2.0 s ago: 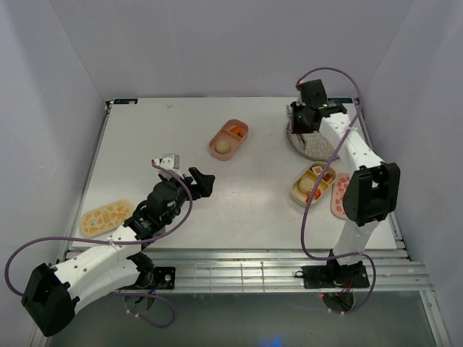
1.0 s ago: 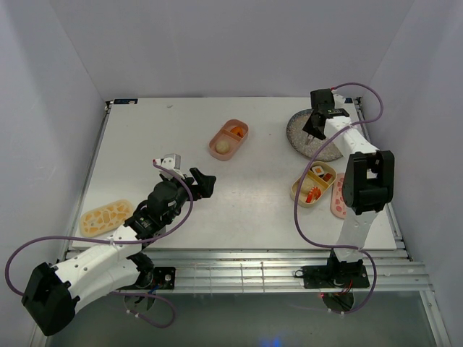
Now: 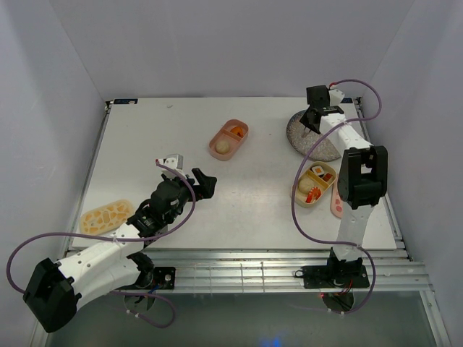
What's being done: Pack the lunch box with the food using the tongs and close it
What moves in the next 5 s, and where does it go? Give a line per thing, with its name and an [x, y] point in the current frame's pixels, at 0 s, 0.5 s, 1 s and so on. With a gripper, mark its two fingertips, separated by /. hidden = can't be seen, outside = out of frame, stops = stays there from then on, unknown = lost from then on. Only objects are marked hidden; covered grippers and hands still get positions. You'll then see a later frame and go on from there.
metal tongs: [312, 124] [311, 125] [310, 127] [310, 128] [309, 130] [306, 139] [307, 141] [310, 135] [311, 129] [309, 131] [307, 133]
robot's right gripper: [309, 123]/[316, 128] [308, 123]/[316, 128] [307, 125]/[315, 131] [306, 128]/[313, 134] [306, 129]/[311, 133] [303, 137]/[308, 141] [304, 139]/[310, 143] [305, 132]/[312, 136] [305, 131]/[313, 135] [304, 130]/[312, 135] [303, 134]/[309, 137]

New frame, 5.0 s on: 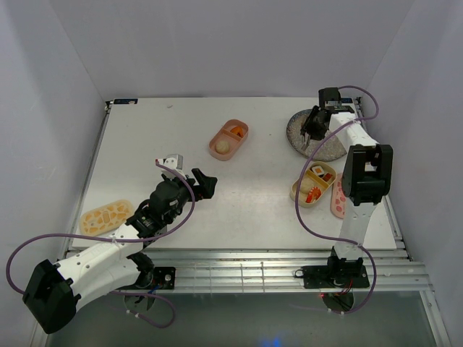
metal tongs: [307, 133] [307, 131] [307, 128] [305, 127] [261, 132] [237, 137] [242, 143] [243, 144] [242, 137] [245, 129] [252, 140]
reddish-brown sausage piece: [304, 124] [304, 123] [304, 122] [303, 118] [254, 118] [229, 125] [232, 132] [234, 134] [231, 140] stops
robot's left gripper: [195, 179]/[215, 178] [195, 179]/[215, 178] [195, 179]/[215, 178] [195, 179]/[215, 177] [193, 177]/[213, 176] [191, 176]/[211, 174] [191, 176]/[211, 174] [191, 177]/[212, 175] [191, 177]/[212, 175] [192, 177]/[212, 175] [187, 166]/[205, 164]
robot's right gripper: [303, 134]/[309, 137] [304, 133]/[309, 135] [305, 134]/[310, 136] [305, 134]/[310, 136] [258, 137]/[263, 137] [235, 142]/[240, 141] [241, 149]/[247, 147] [241, 150]/[249, 148] [241, 144]/[249, 141] [245, 133]/[252, 132] [229, 138]/[237, 137]

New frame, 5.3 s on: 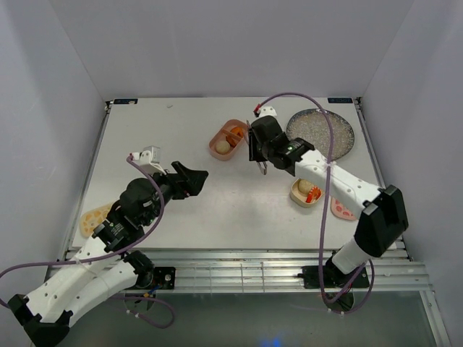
metal tongs: [255, 147] [254, 162] [214, 173] [178, 181] [176, 186] stops
robot's left gripper: [187, 174]/[206, 171] [183, 167]/[203, 166] [154, 145]/[175, 145] [141, 156]/[161, 158] [148, 160]/[168, 160] [153, 158]/[174, 157] [174, 152]/[197, 150] [209, 162]/[231, 160] [210, 147]/[231, 142] [130, 166]/[142, 145] [110, 206]/[117, 185]
robot's right gripper: [251, 151]/[258, 151] [259, 168]/[266, 167] [190, 164]/[196, 163] [178, 185]/[186, 183] [167, 192]/[182, 190] [172, 192]/[191, 187] [210, 180]/[230, 176] [270, 178]/[291, 178] [268, 188]/[288, 187] [256, 199]/[274, 195] [253, 200]/[269, 195]

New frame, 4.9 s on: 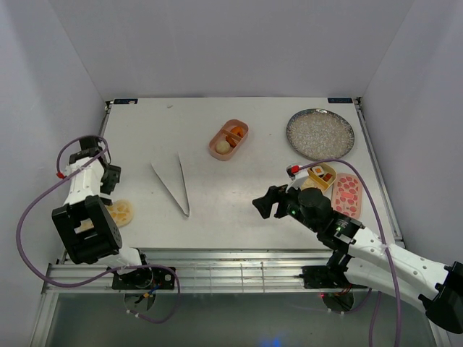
yellow lunch box with food: [313, 184] [313, 184] [313, 184] [313, 184] [313, 184] [313, 184] [305, 186] [288, 190] [268, 192] [258, 194] [256, 194]
robot's left gripper: [110, 204]/[117, 183] [117, 192]/[127, 170] [181, 173]/[197, 165] [218, 186]/[235, 186] [265, 180]/[279, 183] [285, 187]/[298, 192] [292, 184]/[293, 185] [271, 188]/[271, 188] [238, 193]/[238, 193] [224, 196]/[241, 200] [223, 181]/[247, 184]
robot's right gripper: [253, 200]/[270, 195] [254, 200]/[271, 195] [308, 156]/[326, 164] [354, 177]/[369, 191] [352, 176]/[367, 188] [345, 173]/[360, 184] [341, 176]/[355, 186] [339, 177]/[353, 187] [352, 191]/[364, 206] [361, 199]/[373, 215] [356, 197]/[367, 211]

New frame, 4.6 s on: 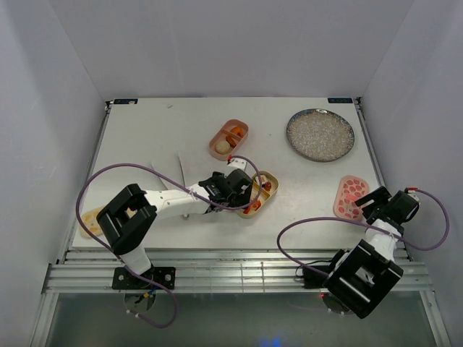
pink patterned lid: [351, 199] [349, 198] [348, 197] [345, 194] [343, 192] [338, 191] [333, 190] [325, 188] [317, 186] [311, 186] [308, 185]
robot's left gripper: [222, 194]/[244, 199] [222, 175]/[246, 178] [217, 173]/[239, 177] [213, 177]/[235, 183] [205, 178]/[227, 183] [204, 178]/[227, 182] [204, 178]/[227, 182] [204, 178]/[227, 182] [236, 176]/[256, 185] [264, 185]/[283, 193] [270, 191]/[288, 199]
robot's right gripper: [360, 200]/[372, 216] [355, 196]/[365, 208] [352, 197]/[360, 206] [353, 199]/[358, 206] [352, 200]/[354, 202] [350, 199]/[351, 201] [342, 198]/[343, 199] [334, 195]/[335, 196] [330, 190]/[331, 191] [324, 188]/[324, 188] [322, 186]/[322, 186]

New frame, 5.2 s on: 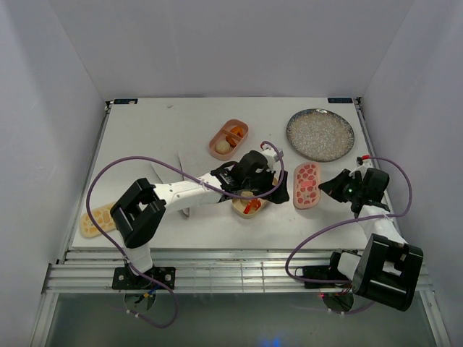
pink patterned lid: [307, 185] [300, 186] [296, 190] [292, 193] [291, 195] [290, 199] [293, 201] stops
robot's left gripper: [270, 191]/[288, 199] [269, 189]/[287, 196] [276, 176]/[294, 183] [279, 176]/[299, 180] [279, 175]/[297, 178] [283, 175]/[294, 177] [282, 178]/[291, 179] [271, 199]/[281, 202] [272, 213]/[281, 216] [279, 198]/[291, 202] [275, 201]/[287, 206]
robot's right gripper: [320, 185]/[320, 185] [310, 184]/[310, 184] [306, 186]/[306, 186] [301, 186]/[301, 186] [298, 188]/[298, 188] [292, 191]/[297, 191] [297, 192]/[304, 193] [311, 190]/[322, 196] [308, 187]/[321, 192] [308, 191]/[320, 196] [307, 194]/[318, 200]

